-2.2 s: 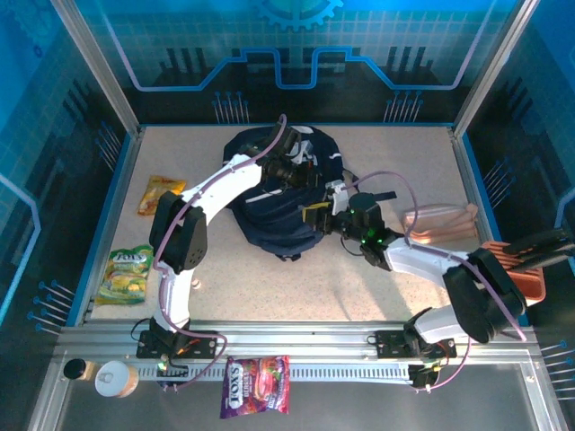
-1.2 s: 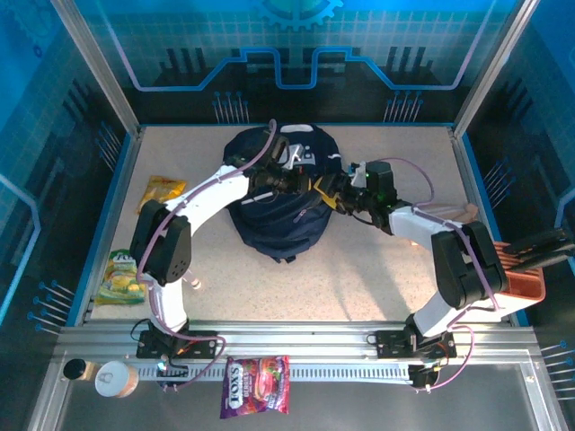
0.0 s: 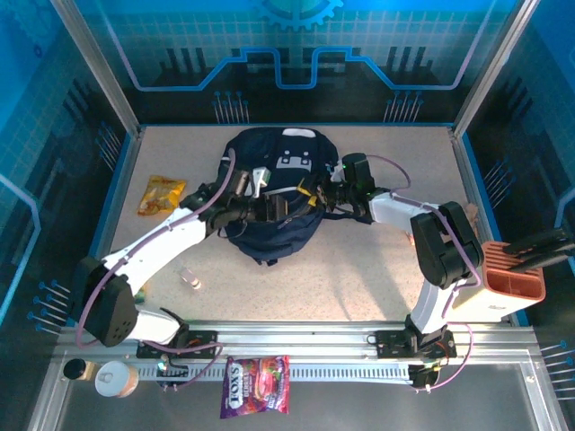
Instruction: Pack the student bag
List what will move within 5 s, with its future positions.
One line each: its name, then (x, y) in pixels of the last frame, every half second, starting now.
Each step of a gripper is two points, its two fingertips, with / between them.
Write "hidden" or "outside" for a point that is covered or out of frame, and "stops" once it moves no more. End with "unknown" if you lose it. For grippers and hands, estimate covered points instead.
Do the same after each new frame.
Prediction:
navy blue backpack: (276, 191) (275, 191) (275, 191) (275, 191) (275, 191) (281, 190) (292, 189) stops
robot's left gripper: (271, 210)/(285, 209) (266, 233)/(283, 232) (275, 229)/(291, 227) (280, 228)/(288, 227) (282, 227)/(285, 227) (276, 228)/(277, 228) (269, 230)/(269, 230) (289, 229)/(289, 229) (293, 229)/(294, 229) (271, 230)/(272, 230) (256, 219)/(257, 219)
robot's right gripper: (298, 188)/(301, 195) (297, 190)/(299, 194) (297, 190)/(299, 194) (297, 190)/(299, 194) (296, 190)/(298, 193) (302, 188)/(303, 191) (322, 179)/(325, 187) (315, 188)/(322, 201) (315, 196)/(318, 201) (319, 194)/(321, 198) (320, 195)/(322, 198)

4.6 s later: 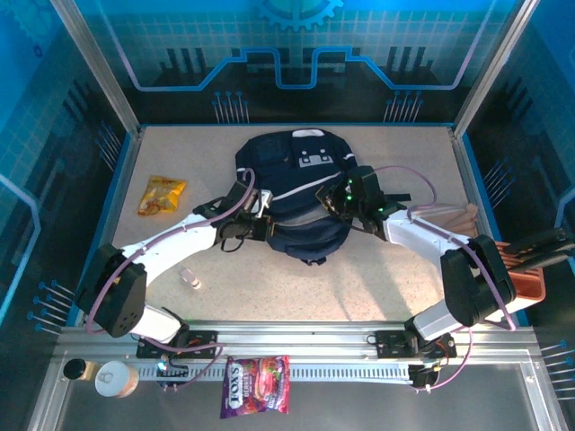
navy blue backpack: (300, 192) (295, 191) (290, 189) (284, 187) (278, 184) stops
pink pencil case: (438, 224) (438, 224) (438, 224) (438, 224) (438, 224) (438, 224) (423, 225) (383, 228) (379, 227) (374, 226) (372, 222)
robot's left gripper: (268, 230)/(269, 230) (254, 214)/(255, 214) (248, 192)/(248, 192) (217, 185)/(231, 179) (197, 183)/(225, 172) (201, 181)/(229, 173) (205, 182)/(232, 174) (208, 182)/(235, 175) (212, 181)/(239, 174) (214, 181)/(240, 174) (227, 182)/(254, 178)
robot's right gripper: (319, 195)/(321, 198) (320, 194)/(322, 197) (317, 192)/(319, 195) (298, 188)/(301, 191) (316, 190)/(336, 195) (389, 201)/(415, 211) (389, 207)/(412, 217) (342, 228)/(363, 232) (362, 227)/(386, 238) (367, 242)/(383, 254) (371, 244)/(373, 246)

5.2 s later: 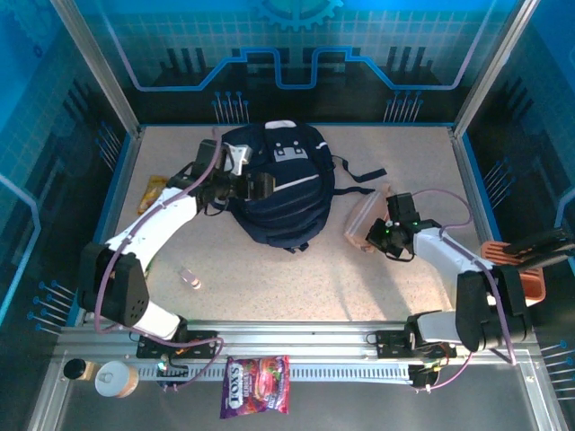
navy blue backpack: (276, 183) (276, 183) (276, 183) (276, 184) (279, 186) (282, 186) (287, 186) (292, 186) stops
pink pencil case: (372, 220) (373, 203) (372, 202) (367, 200) (339, 197) (315, 199) hidden hidden hidden (314, 166) hidden
robot's left gripper: (245, 184)/(271, 185) (276, 197)/(293, 209) (277, 200)/(283, 207) (282, 198)/(282, 198) (288, 173)/(289, 173) (296, 169)/(296, 170) (302, 161)/(302, 161) (306, 156)/(306, 156) stops
robot's right gripper: (372, 240)/(373, 240) (372, 227)/(373, 228) (371, 226)/(372, 226) (370, 225)/(371, 225) (342, 223)/(344, 223) (320, 222)/(322, 222) (305, 196)/(307, 198) (292, 182)/(294, 184) (293, 176)/(300, 185) (310, 178)/(314, 184) (298, 169)/(300, 172)

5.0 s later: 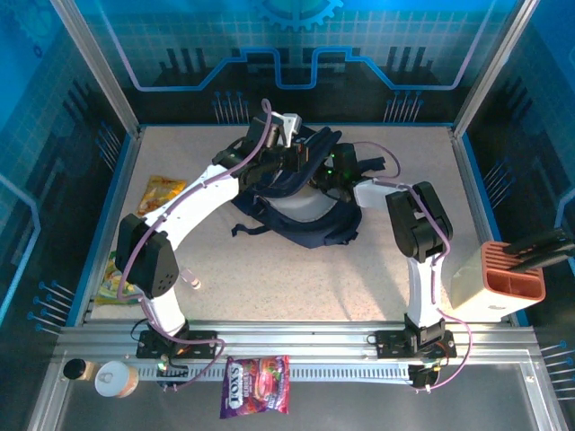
navy blue backpack: (295, 186) (294, 186) (293, 186) (293, 186) (293, 186) (294, 185) (299, 185) (314, 183) (318, 185) stops
robot's left gripper: (305, 153)/(305, 153) (307, 155)/(308, 155) (313, 174)/(325, 175) (252, 189)/(264, 179) (244, 194)/(251, 179) (248, 192)/(253, 179) (258, 188)/(258, 186) (277, 196)/(278, 195) (285, 194)/(285, 192) stops
robot's right gripper: (298, 169)/(300, 172) (335, 177)/(342, 186) (367, 188)/(383, 202) (352, 190)/(370, 201) (335, 193)/(353, 203) (312, 197)/(329, 204) (318, 185)/(333, 190) (339, 178)/(359, 183) (302, 215)/(319, 216) (290, 216)/(299, 218) (291, 212)/(299, 214)

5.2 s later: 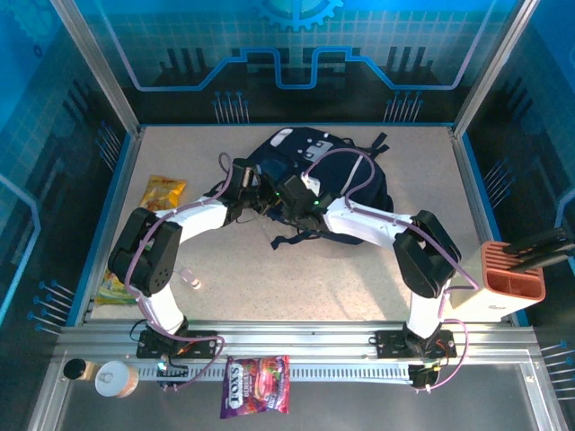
navy blue backpack: (319, 186) (319, 186) (320, 186) (320, 186) (319, 186) (318, 186) (313, 184) (296, 180) (285, 178) stops
robot's left gripper: (285, 193)/(286, 192) (286, 193)/(286, 192) (286, 193)/(287, 192) (286, 195)/(286, 194) (285, 194)/(285, 193) (284, 194)/(284, 193) (273, 183)/(273, 182) (244, 188)/(252, 175) (249, 197)/(253, 186) (254, 192)/(256, 186) (256, 189)/(256, 188)
robot's right gripper: (292, 210)/(298, 212) (298, 211)/(298, 211) (303, 214)/(303, 214) (310, 224)/(310, 224) (320, 229)/(324, 230) (321, 231)/(322, 231) (337, 226)/(337, 226) (293, 209)/(293, 209) (268, 211)/(269, 211) (268, 211)/(268, 211) (294, 215)/(294, 215)

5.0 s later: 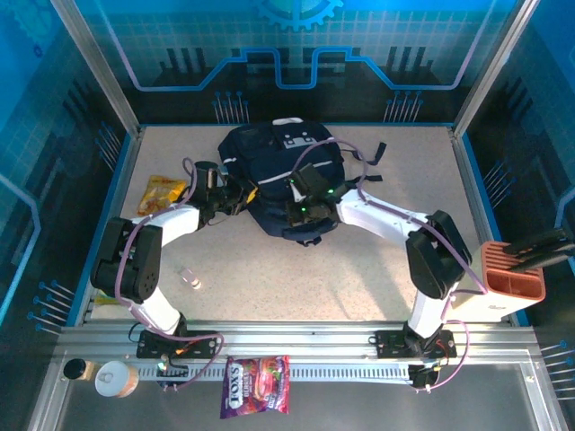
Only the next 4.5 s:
navy blue backpack: (284, 179) (288, 179) (300, 181) stops
robot's left gripper: (256, 189)/(256, 188) (257, 187)/(257, 187) (239, 176)/(246, 167) (227, 194)/(237, 178) (249, 203)/(254, 190) (255, 199)/(257, 194) (258, 199)/(259, 197) stops
robot's right gripper: (293, 215)/(293, 215) (322, 207)/(323, 207) (284, 219)/(284, 219) (267, 216)/(268, 216) (267, 215)/(267, 215) (267, 216)/(267, 216) (285, 223)/(285, 223) (317, 222)/(318, 222) (336, 197)/(339, 197) (342, 190)/(354, 191)

